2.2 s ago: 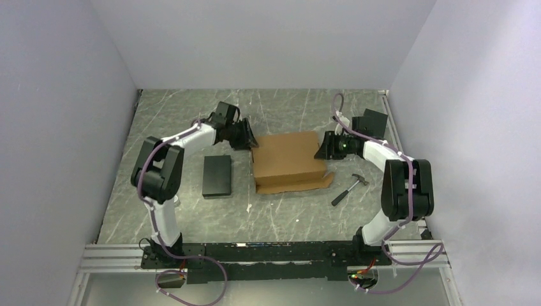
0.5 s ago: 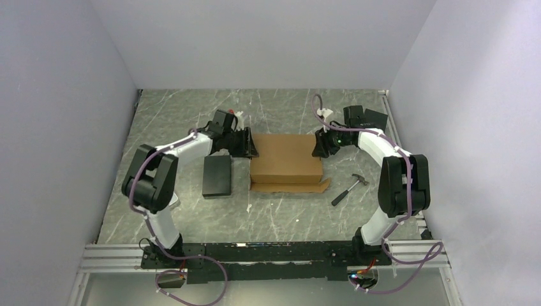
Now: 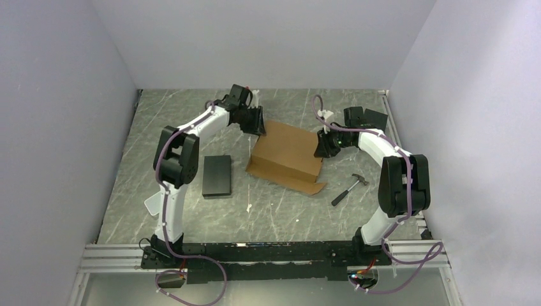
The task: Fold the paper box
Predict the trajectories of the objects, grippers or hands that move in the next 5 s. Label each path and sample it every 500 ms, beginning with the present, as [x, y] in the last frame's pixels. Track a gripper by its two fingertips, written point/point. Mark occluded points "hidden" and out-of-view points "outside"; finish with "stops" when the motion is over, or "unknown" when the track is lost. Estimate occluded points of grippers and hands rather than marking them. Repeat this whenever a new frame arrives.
robot's left gripper: [260, 134]/[266, 134] [229, 130]/[248, 132] [269, 175]/[282, 189] [295, 189]/[305, 203] [312, 187]/[320, 199] [315, 187]/[316, 188] [310, 188]/[310, 188] [305, 189]/[305, 189] [303, 189]/[303, 189] stops
robot's right gripper: [314, 155]/[316, 154] [316, 152]/[320, 147] [323, 167]/[329, 149] [327, 166]/[333, 152] [328, 166]/[335, 152] [328, 165]/[335, 152] [328, 160]/[336, 149] [321, 150]/[333, 147] [316, 146]/[327, 146] stops

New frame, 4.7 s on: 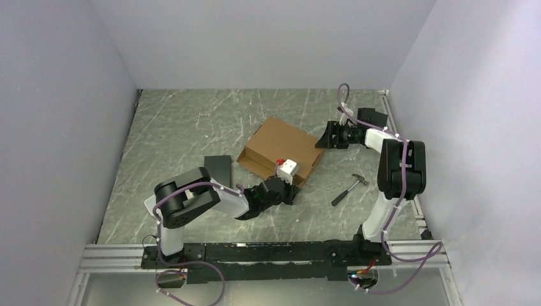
robot's left gripper: [300, 189]/[300, 189] [299, 189]/[299, 189] [298, 188]/[298, 188] [299, 188]/[299, 188] [302, 186]/[302, 186] [303, 184]/[303, 184] [301, 185]/[307, 188] [293, 190]/[295, 190] [291, 199]/[291, 199] [302, 181]/[302, 181] [297, 182]/[297, 182]

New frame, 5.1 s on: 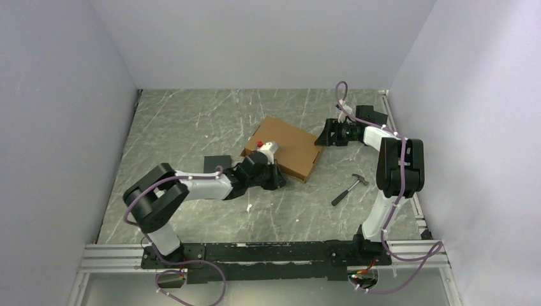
robot's left gripper: [287, 183]/[287, 183] [243, 169]/[243, 169] [249, 149]/[249, 149] [242, 148]/[246, 146] [240, 146]/[252, 135] [248, 135]/[255, 128] [249, 133]/[252, 129] [246, 143]/[252, 139] [235, 151]/[244, 142] [249, 157]/[259, 145] [255, 143]/[258, 140]
robot's right gripper: [315, 144]/[326, 144] [315, 144]/[326, 144] [315, 143]/[326, 143] [315, 143]/[326, 143] [315, 143]/[326, 143] [314, 144]/[325, 143] [315, 144]/[327, 142] [319, 140]/[332, 130] [300, 125]/[310, 120] [298, 134]/[305, 132] [300, 134]/[305, 132]

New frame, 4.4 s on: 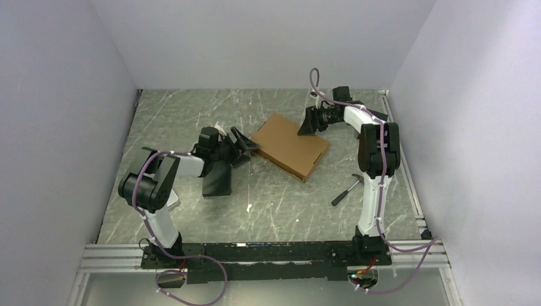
robot's left gripper: [249, 157]/[259, 146] [255, 144]/[258, 140] [249, 149]/[256, 144] [242, 150]/[254, 140] [250, 138]/[253, 135] [246, 142]/[252, 136] [247, 151]/[256, 144] [265, 149]/[267, 147] [262, 155]/[271, 149] [271, 170]/[285, 163] [278, 172]/[285, 168]

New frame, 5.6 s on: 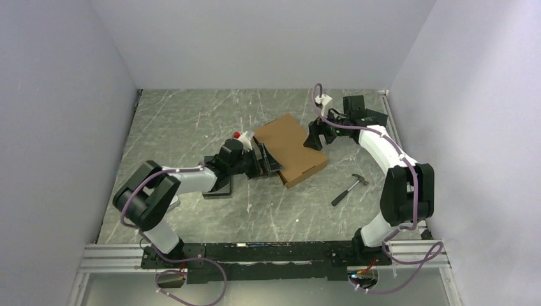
robot's left gripper: [268, 172]/[282, 167] [270, 180]/[280, 175] [281, 186]/[292, 179] [286, 185]/[291, 181] [288, 182]/[292, 180] [287, 182]/[292, 178] [290, 180]/[291, 179] [273, 169]/[289, 164] [249, 166]/[262, 156] [254, 163]/[266, 153] [257, 159]/[267, 147]
robot's right gripper: [304, 144]/[315, 133] [317, 150]/[325, 148] [315, 153]/[320, 152] [314, 153]/[319, 152] [314, 151]/[319, 150] [312, 151]/[318, 149] [312, 150]/[317, 149] [308, 153]/[316, 151] [310, 153]/[318, 153] stops

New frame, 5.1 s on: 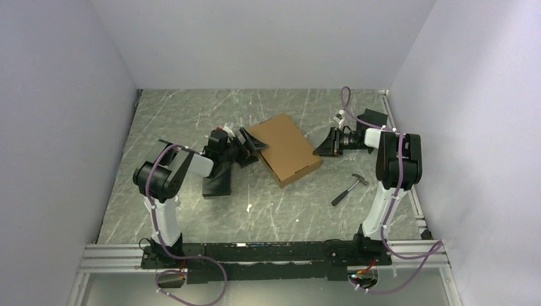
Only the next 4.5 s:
brown cardboard box: [284, 150] [284, 150] [284, 150] [284, 150] [276, 147] [254, 141] [251, 137] [259, 138] [262, 144] [263, 151]
robot's left gripper: [258, 158]/[268, 146] [260, 156]/[268, 144] [262, 155]/[269, 143] [263, 153]/[268, 145] [255, 142]/[263, 135] [233, 128]/[246, 127] [248, 120]/[261, 127] [270, 125]/[278, 137] [271, 131]/[278, 142] [274, 142]/[286, 158]
robot's right gripper: [314, 153]/[316, 154] [315, 153]/[316, 154] [315, 153]/[317, 154] [316, 152]/[320, 155] [331, 137]/[339, 134] [329, 141]/[337, 139] [325, 142]/[333, 140] [326, 144]/[334, 141] [335, 142]/[344, 141] [337, 142]/[347, 141]

